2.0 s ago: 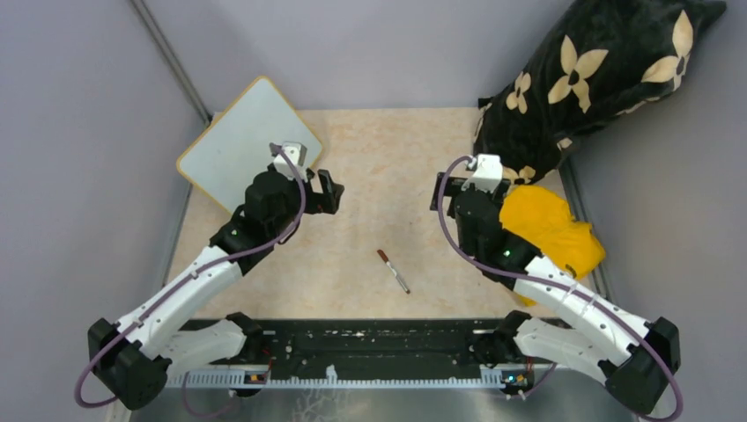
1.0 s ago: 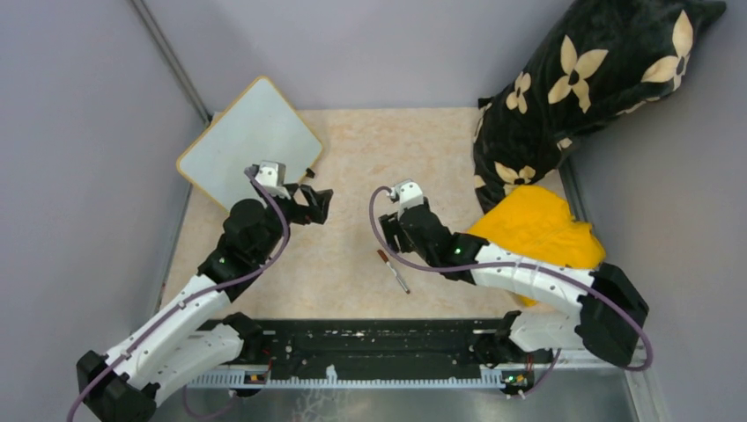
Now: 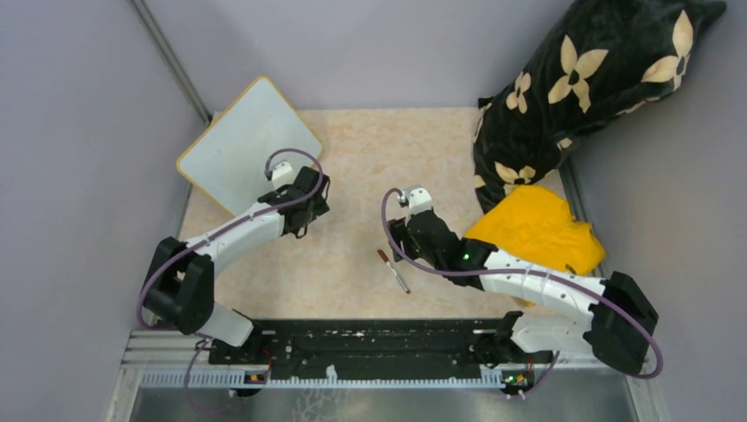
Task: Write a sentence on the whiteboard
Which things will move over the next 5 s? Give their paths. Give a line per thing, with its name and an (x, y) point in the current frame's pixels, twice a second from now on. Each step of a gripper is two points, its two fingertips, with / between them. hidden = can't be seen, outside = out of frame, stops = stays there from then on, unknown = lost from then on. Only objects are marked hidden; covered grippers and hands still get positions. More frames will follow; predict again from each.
yellow-framed whiteboard: (252, 153) (252, 153) (252, 153) (252, 153) (252, 153) (252, 153) (252, 152) (253, 152) (265, 150) (300, 146) (343, 150)
robot's left gripper: (291, 221)/(315, 207) (282, 218)/(301, 203) (275, 221)/(291, 209) (275, 219)/(291, 208) (278, 217)/(289, 209) (276, 218)/(287, 211) (277, 217)/(284, 213) (277, 218)/(283, 214) (289, 217)/(295, 213) (312, 215)/(318, 213) (337, 220)/(343, 220)
robot's right gripper: (390, 241)/(411, 232) (394, 242)/(417, 233) (395, 242)/(417, 232) (395, 240)/(418, 231) (396, 239)/(419, 229) (396, 239)/(419, 230) (396, 239)/(419, 230) (397, 240)/(420, 230) (398, 242)/(421, 232) (399, 242)/(422, 232) (403, 245)/(426, 235)

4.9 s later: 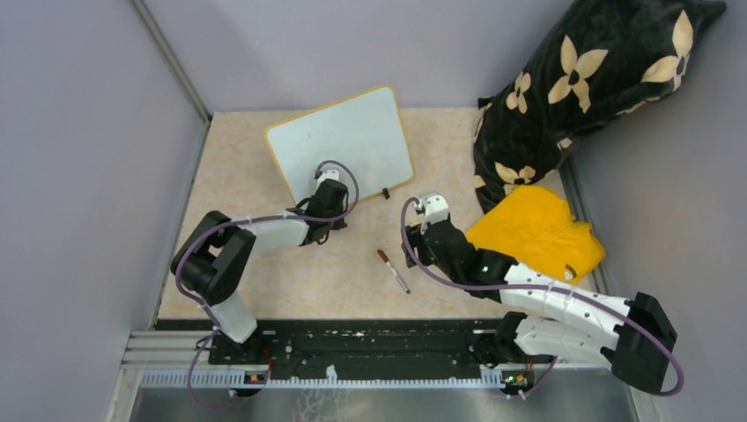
robot's left gripper: (335, 219)/(342, 219) (339, 222)/(345, 222) (338, 223)/(347, 224) (326, 238)/(352, 240) (318, 216)/(348, 222) (316, 176)/(349, 185) (316, 177)/(348, 188) stops
robot's right gripper: (403, 244)/(426, 235) (406, 244)/(430, 236) (408, 245)/(431, 237) (409, 246)/(432, 238) (409, 246)/(433, 237) (393, 261)/(412, 250) (390, 272)/(402, 266) (389, 276)/(400, 270) (391, 275)/(399, 270) (395, 271)/(397, 270) (399, 262)/(401, 261)

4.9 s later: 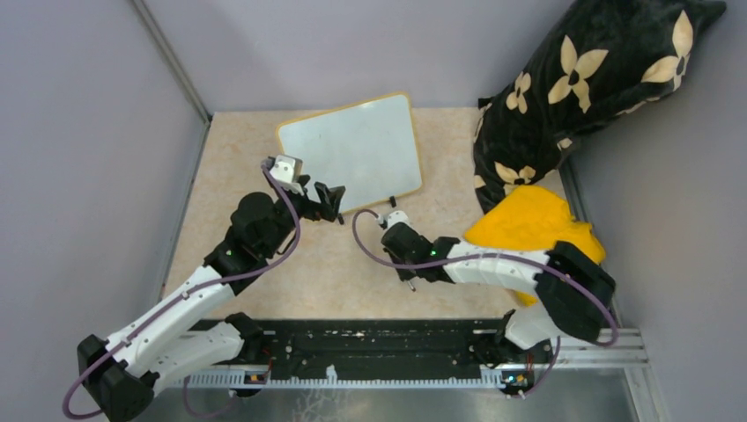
white marker: (403, 269) (397, 237) (395, 231) (393, 232) (392, 232) (391, 232) (390, 233) (386, 233) (378, 233) (376, 238) (377, 240)
red marker cap: hidden (390, 204) (389, 205) (389, 206) (389, 206) (388, 206) (386, 207) (379, 207) (369, 207) (365, 212) (364, 214)
robot's left gripper: (311, 177)/(343, 187) (327, 180)/(355, 191) (371, 191)/(384, 204) (388, 200)/(393, 209) (391, 202)/(394, 207) (392, 202)/(394, 206) (391, 205)/(393, 209) (384, 205)/(384, 205) (374, 208)/(374, 208) stops
robot's right gripper: (400, 266)/(401, 266) (395, 230)/(397, 229) (393, 226)/(394, 225) (393, 227)/(394, 226) (390, 229)/(391, 228) (389, 228)/(390, 227) (388, 229)/(389, 228) (377, 234)/(394, 220) (364, 240)/(382, 219) (362, 234)/(372, 220) (366, 229)/(366, 228)

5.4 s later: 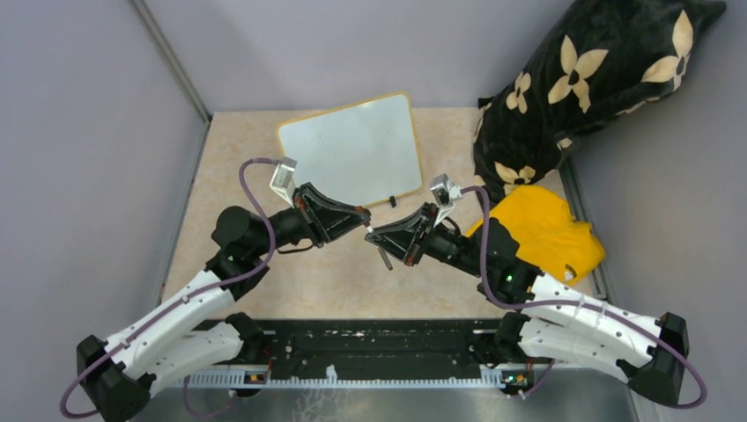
white marker: (377, 242) (383, 247) (413, 239) (438, 232) (447, 233) (452, 233) (451, 233) (451, 233) (421, 236) (390, 239) (376, 244)
red marker cap: (363, 216) (358, 203) (364, 196) (386, 223) (399, 245) (403, 249) (403, 249) (403, 249) (403, 249) (403, 249) hidden
robot's left gripper: (367, 210)/(367, 210) (365, 202)/(365, 202) (364, 175)/(364, 175) (383, 238)/(383, 238) (404, 251)/(404, 251) (403, 249)/(407, 250) (402, 249)/(409, 251) (397, 237)/(412, 241) (357, 198)/(382, 207) (358, 208)/(362, 230) (368, 222)/(364, 238)
robot's right gripper: (368, 232)/(369, 230) (374, 236)/(375, 235) (406, 225)/(408, 224) (434, 226)/(436, 225) (448, 223)/(450, 222) (449, 223)/(451, 223) (449, 223)/(451, 223) (449, 224)/(450, 223) (421, 227)/(423, 226) (378, 230)/(379, 229) (365, 236)/(366, 235)

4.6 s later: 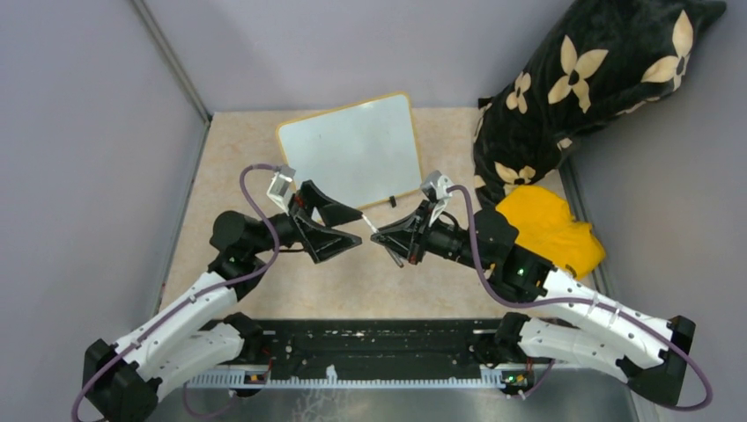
white marker: (382, 240) (374, 245) (372, 246) (372, 247) (371, 232) (367, 212) (360, 190) (355, 176) stops
robot's left gripper: (362, 214)/(361, 236) (368, 223)/(364, 236) (366, 225)/(364, 232) (365, 225)/(363, 230) (361, 220)/(361, 220) (338, 186)/(338, 186) (324, 164)/(324, 164) stops
robot's right gripper: (373, 232)/(374, 231) (364, 238)/(365, 236) (362, 239)/(363, 238) (362, 240)/(363, 238) (361, 242)/(367, 229) (375, 210)/(385, 194) (355, 193)/(359, 177) (350, 179)/(352, 172) (348, 173)/(349, 169) stops

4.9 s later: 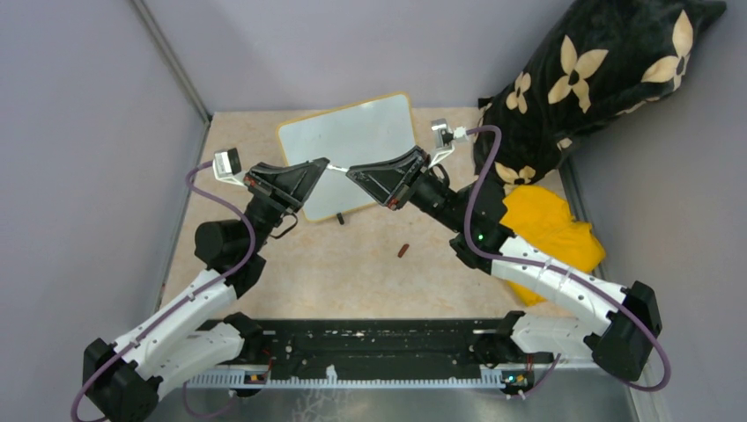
white marker: (356, 174) (355, 175) (355, 175) (355, 175) (355, 175) (355, 175) (370, 171) (395, 183) (406, 186) (392, 183) (386, 184)
robot's left gripper: (325, 159)/(325, 159) (323, 160)/(323, 160) (323, 160)/(323, 160) (323, 160)/(323, 160) (323, 159)/(323, 159) (322, 159)/(322, 159) (311, 166)/(313, 169) (292, 183)/(324, 188) (297, 202)/(328, 210) (285, 199)/(318, 204) (307, 206)/(337, 210)
robot's right gripper: (348, 170)/(349, 167) (349, 167)/(350, 165) (347, 170)/(348, 167) (346, 171)/(348, 168) (346, 172)/(347, 169) (346, 171)/(347, 169) (357, 171)/(359, 170) (390, 178)/(394, 177) (393, 175)/(397, 174) (374, 178)/(377, 177) (370, 178)/(373, 177)

